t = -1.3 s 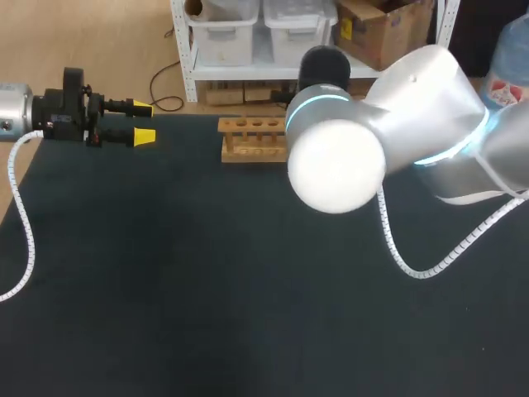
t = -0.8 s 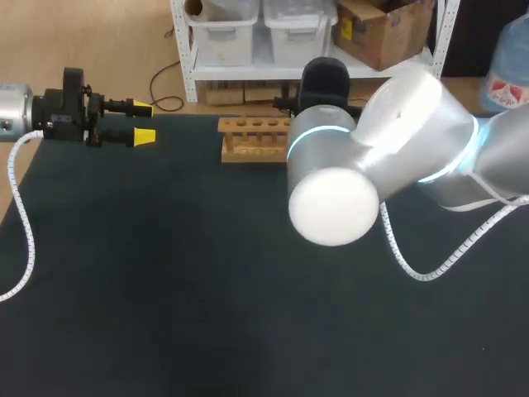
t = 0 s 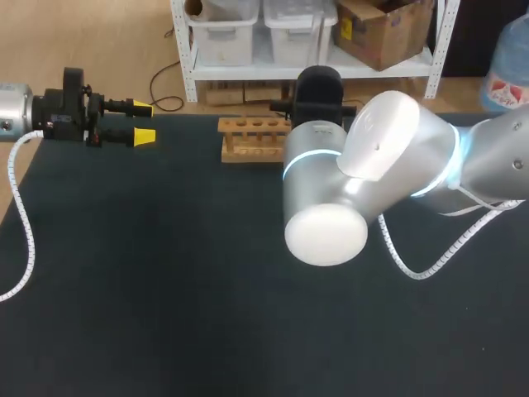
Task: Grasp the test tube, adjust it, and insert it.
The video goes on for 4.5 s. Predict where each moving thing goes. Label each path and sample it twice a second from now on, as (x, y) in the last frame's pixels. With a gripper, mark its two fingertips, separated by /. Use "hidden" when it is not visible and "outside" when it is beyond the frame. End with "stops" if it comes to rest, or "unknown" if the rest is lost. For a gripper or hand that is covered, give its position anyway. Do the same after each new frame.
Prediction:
clear glass test tube: (312, 60) (311, 66) (311, 71) (312, 77) (310, 87) (308, 98) (307, 101) stops
robot's right gripper: (307, 77)/(318, 78) (306, 80)/(316, 80) (307, 82)/(318, 83) (306, 86)/(316, 86) (304, 99)/(314, 100) (303, 108)/(313, 109) (302, 109)/(312, 110) (302, 113)/(311, 114) (297, 113)/(316, 115) (280, 111)/(324, 113)

